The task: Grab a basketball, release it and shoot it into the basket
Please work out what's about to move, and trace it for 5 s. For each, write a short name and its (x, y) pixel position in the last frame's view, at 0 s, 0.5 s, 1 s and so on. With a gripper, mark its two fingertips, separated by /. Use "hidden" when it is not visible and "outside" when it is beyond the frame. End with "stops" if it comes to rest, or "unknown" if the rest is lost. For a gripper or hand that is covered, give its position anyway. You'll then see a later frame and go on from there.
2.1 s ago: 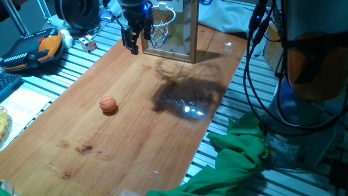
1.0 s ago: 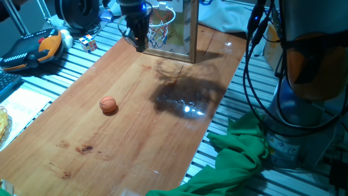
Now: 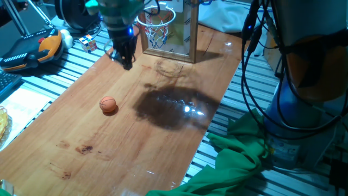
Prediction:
black two-finger gripper: (127, 69)/(129, 66) (125, 76)/(127, 73) (122, 81)/(124, 79) (119, 84)/(121, 82) (118, 86)/(120, 83) (118, 86)/(120, 84) (117, 87)/(120, 84) (109, 91)/(117, 84) (102, 97)/(115, 85) (99, 103)/(114, 87) (97, 106)/(112, 91)

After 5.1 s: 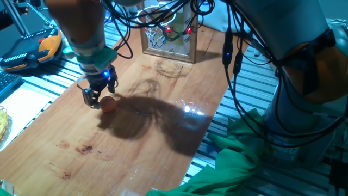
small orange basketball: (108, 104) (108, 104) (108, 104) (108, 104) (108, 104) (107, 101) (109, 88) (113, 76) (117, 67) (120, 63) (121, 63)
black two-finger gripper: (96, 107)/(112, 91) (96, 110)/(112, 94) (98, 112)/(113, 96) (100, 113)/(114, 98) (102, 112)/(113, 99) (102, 107)/(112, 96) (103, 94)/(114, 83) (107, 83)/(118, 71) (111, 73)/(122, 62) (114, 69)/(126, 58) (114, 69)/(126, 57)

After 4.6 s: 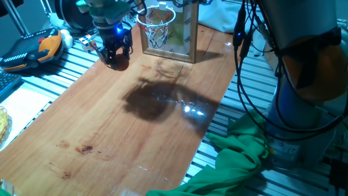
small orange basketball: (121, 63) (121, 63) (122, 61) (123, 57) (128, 42) (134, 29) (139, 21) (142, 17) (145, 14) stops
black two-finger gripper: (114, 69)/(126, 57) (114, 69)/(126, 57) (115, 66)/(127, 55) (117, 63)/(129, 51) (122, 47)/(134, 36) (127, 34)/(139, 24) (132, 26)/(144, 15) (136, 22)/(147, 11) (138, 18)/(150, 8) stops

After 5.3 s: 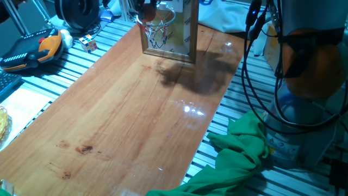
small orange basketball: (147, 13) (151, 7) (152, 6) (153, 6) (153, 6) (157, 15) (161, 28) (164, 47) (155, 87) (139, 119) hidden
black two-finger gripper: (140, 17)/(152, 7) (145, 12)/(156, 2) (146, 11)/(157, 1) (147, 11)/(158, 1) (147, 11)/(159, 1) (147, 12)/(160, 1) (146, 13)/(161, 2) (144, 15)/(160, 6) (143, 19)/(157, 12) (144, 20)/(155, 16) (149, 21)/(153, 18)

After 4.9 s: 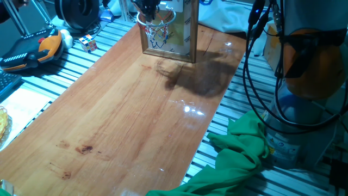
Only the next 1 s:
small orange basketball: hidden (111, 188) (130, 162)

